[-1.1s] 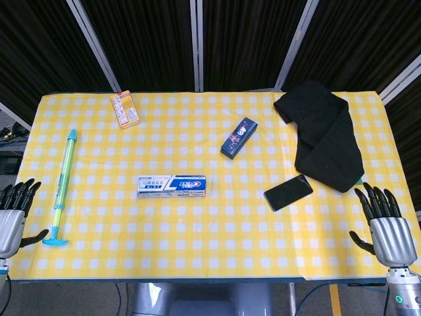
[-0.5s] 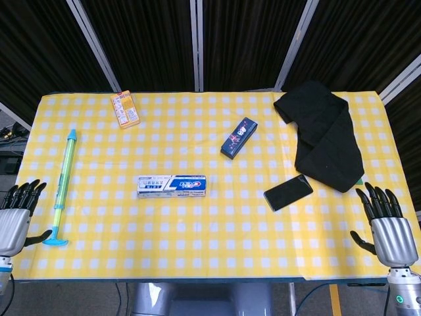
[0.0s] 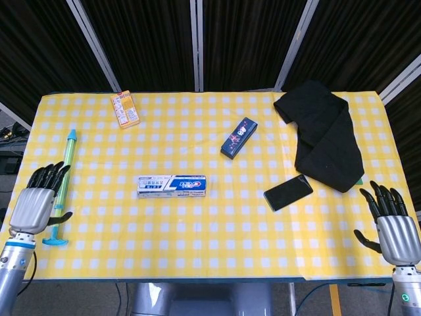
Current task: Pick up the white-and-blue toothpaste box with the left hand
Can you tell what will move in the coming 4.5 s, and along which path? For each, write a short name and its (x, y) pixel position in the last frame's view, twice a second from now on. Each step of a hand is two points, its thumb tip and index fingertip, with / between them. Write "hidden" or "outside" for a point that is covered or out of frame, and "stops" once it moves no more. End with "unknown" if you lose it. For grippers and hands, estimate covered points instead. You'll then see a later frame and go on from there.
white-and-blue toothpaste box: (172, 186) (172, 186) (172, 186) (172, 186) (172, 186) (178, 184) (193, 173) (198, 154) (191, 144) (176, 164)
left robot hand: (72, 213)/(70, 166) (115, 192)/(122, 154) (153, 191)/(163, 161) (173, 194)/(184, 166) (181, 201)/(191, 173) (188, 196)/(198, 176) (201, 186)/(211, 163) (209, 169)/(219, 144) (202, 159)/(212, 134) (184, 179)/(195, 153)
right robot hand: (355, 230)/(360, 189) (359, 228)/(367, 188) (366, 226)/(377, 187) (373, 223)/(386, 186) (377, 221)/(390, 187) (378, 221)/(391, 188) (376, 223)/(387, 189) (371, 225)/(382, 191) (370, 227)/(379, 193) (368, 228)/(378, 194)

